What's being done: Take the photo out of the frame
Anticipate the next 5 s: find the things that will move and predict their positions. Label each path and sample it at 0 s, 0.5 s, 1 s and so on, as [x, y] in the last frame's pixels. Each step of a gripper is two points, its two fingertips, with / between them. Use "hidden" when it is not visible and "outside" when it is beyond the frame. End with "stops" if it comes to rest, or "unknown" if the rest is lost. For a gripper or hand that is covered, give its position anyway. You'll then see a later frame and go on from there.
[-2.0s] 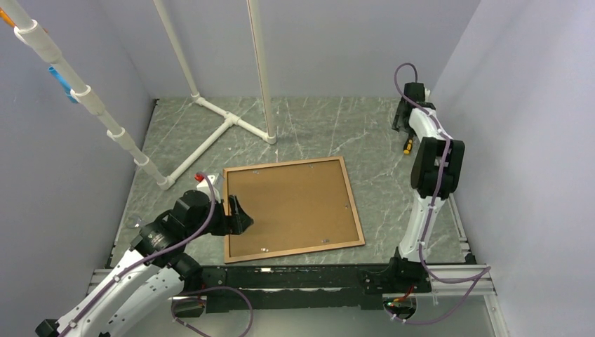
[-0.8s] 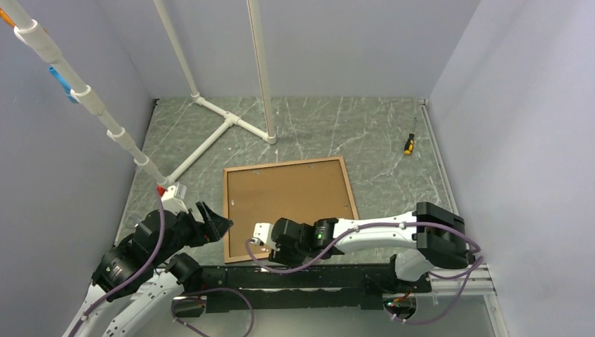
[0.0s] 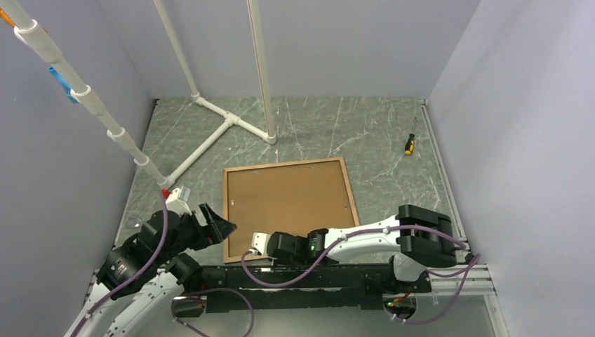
blue wooden picture frame: [288, 207] [287, 201] [288, 196] [288, 196] [288, 197] [288, 198] [287, 199] [286, 200] [285, 200] [284, 199] [284, 191]
photo on brown backing board: [288, 207] [287, 201] [288, 196] [288, 196] [288, 197] [288, 198] [287, 199] [286, 200] [285, 200] [284, 199] [284, 191]
robot's left gripper: [216, 231]/[235, 225] [218, 234]/[235, 222] [233, 245]/[243, 224] [245, 237]/[251, 216] [244, 228]/[246, 218] [242, 222]/[243, 217] [239, 224]/[240, 219] [238, 225]/[239, 219] [238, 226]/[238, 220] [230, 231]/[233, 213] [185, 213]/[190, 196]
robot's right gripper: [289, 254]/[290, 249] [283, 242]/[285, 237] [274, 232]/[277, 227] [272, 233]/[275, 229] [269, 232]/[272, 228] [260, 237]/[272, 219] [265, 250]/[280, 222] [276, 238]/[282, 222] [281, 228]/[284, 217] [281, 222]/[282, 217] [281, 211]/[282, 205]

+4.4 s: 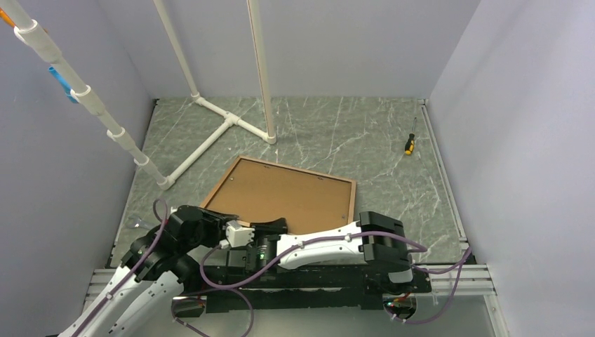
blue wooden picture frame: [284, 200] [284, 192] [281, 183] [279, 173] [280, 164] [282, 157] [283, 153] [285, 151] [291, 143] [296, 141] [297, 141]
photo on brown backing board: [284, 200] [284, 192] [281, 183] [279, 174] [280, 165] [282, 158] [283, 154] [285, 152] [291, 144] [296, 142] [297, 142]
robot's left gripper: [234, 229]/[236, 216] [194, 213]/[199, 195] [164, 221]/[173, 205] [163, 222]/[172, 206] [163, 222]/[173, 207] [164, 222]/[174, 207] [166, 220]/[176, 205] [169, 218]/[180, 204] [190, 215]/[201, 201] [201, 211]/[213, 198] [201, 210]/[213, 197]
robot's right gripper: [282, 223]/[283, 218] [280, 214]/[281, 208] [285, 196]/[286, 190] [278, 186]/[280, 179] [273, 162]/[276, 157] [267, 150]/[270, 145] [266, 141]/[270, 137] [268, 137]/[271, 133] [281, 117]/[284, 112] [287, 113]/[290, 109] [285, 112]/[288, 109]

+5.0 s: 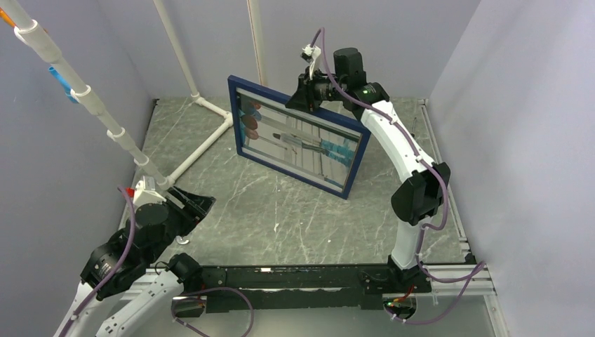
blue wooden picture frame: [297, 141] [293, 149] [290, 151] [286, 150] [285, 151] [291, 153] [274, 192] [267, 205] [267, 207] stops
photo on brown backing board: [297, 142] [293, 150] [290, 152] [286, 151] [285, 152] [291, 154] [275, 195] [269, 209] stops
robot's left gripper: [200, 210]/[213, 197] [199, 210]/[212, 197] [202, 209]/[214, 197] [202, 209]/[214, 197] [201, 208]/[213, 196] [215, 186]/[237, 177] [216, 167]/[240, 156] [204, 190]/[225, 178] [204, 209]/[222, 196] [212, 219]/[232, 205] [202, 220]/[221, 205]
robot's right gripper: [285, 112]/[288, 109] [277, 118]/[280, 115] [278, 120]/[281, 118] [273, 120]/[276, 119] [274, 121]/[277, 119] [286, 115]/[290, 112] [283, 163]/[286, 161] [278, 165]/[281, 164] [276, 161]/[279, 160] [282, 168]/[298, 160] [270, 213]/[288, 193]

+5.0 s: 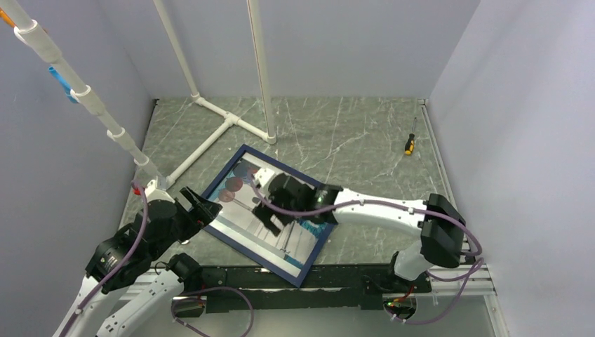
blue wooden picture frame: [271, 210] [271, 210] [271, 210] [271, 210] [269, 210] [264, 208] [262, 209] [267, 208] [291, 205] [315, 202] [341, 195]
robot's left gripper: [200, 220]/[220, 205] [200, 231]/[220, 214] [203, 235]/[223, 219] [205, 239]/[225, 222] [205, 233]/[224, 215] [222, 248]/[234, 224] [233, 241]/[238, 231] [234, 240]/[237, 232] [231, 243]/[238, 228] [209, 221]/[221, 202] [201, 221]/[214, 203]
robot's right gripper: [267, 224]/[283, 203] [257, 270]/[268, 250] [259, 274]/[268, 258] [264, 266]/[267, 260] [257, 261]/[261, 255] [259, 261]/[263, 255] [257, 261]/[260, 256] [247, 272]/[258, 255] [244, 260]/[247, 255] [265, 258]/[269, 253] [315, 242]/[319, 237]

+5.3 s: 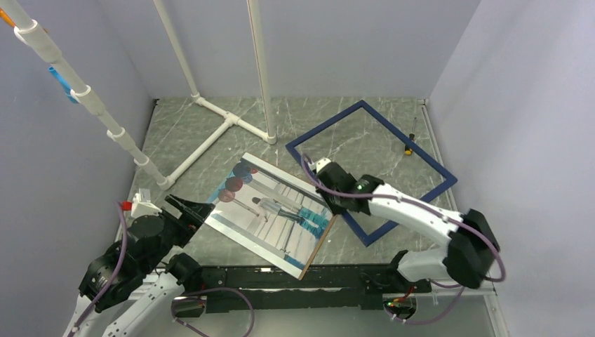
blue wooden picture frame: [368, 168] [341, 144] [342, 143] stops
robot's left gripper: [199, 221]/[212, 204] [201, 222]/[215, 206] [209, 218]/[225, 204] [223, 217]/[240, 205] [232, 222]/[250, 211] [239, 224]/[257, 213] [252, 221]/[269, 211] [255, 221]/[270, 212] stops
robot's right gripper: [332, 207]/[336, 203] [322, 185]/[325, 182] [327, 184]/[330, 181] [330, 183]/[336, 175] [319, 178]/[337, 162] [322, 188]/[346, 185] [344, 176]/[366, 183] [378, 171]/[396, 187] [377, 169]/[388, 176] [385, 172]/[393, 175] [388, 173]/[394, 176]

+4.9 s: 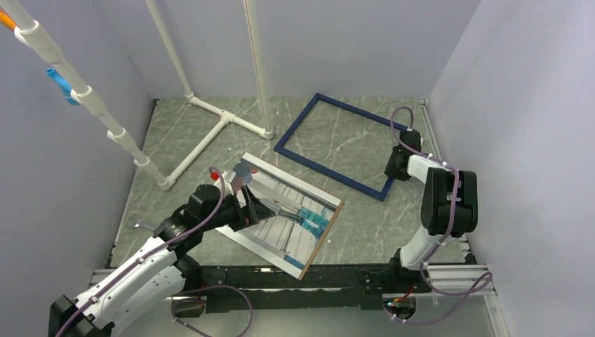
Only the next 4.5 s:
robot's left gripper: [259, 220]/[274, 213] [259, 220]/[273, 213] [258, 219]/[273, 213] [256, 219]/[272, 212] [261, 226]/[278, 217] [258, 228]/[276, 219] [254, 229]/[273, 218] [253, 231]/[272, 220] [254, 231]/[272, 220] [247, 231]/[266, 219]
robot's right gripper: [388, 173]/[394, 176] [387, 173]/[393, 175] [381, 162]/[395, 167] [359, 152]/[380, 158] [327, 196]/[341, 197] [323, 200]/[340, 199] [322, 201]/[339, 199] [323, 198]/[341, 195] [321, 198]/[338, 196] [317, 200]/[334, 196]

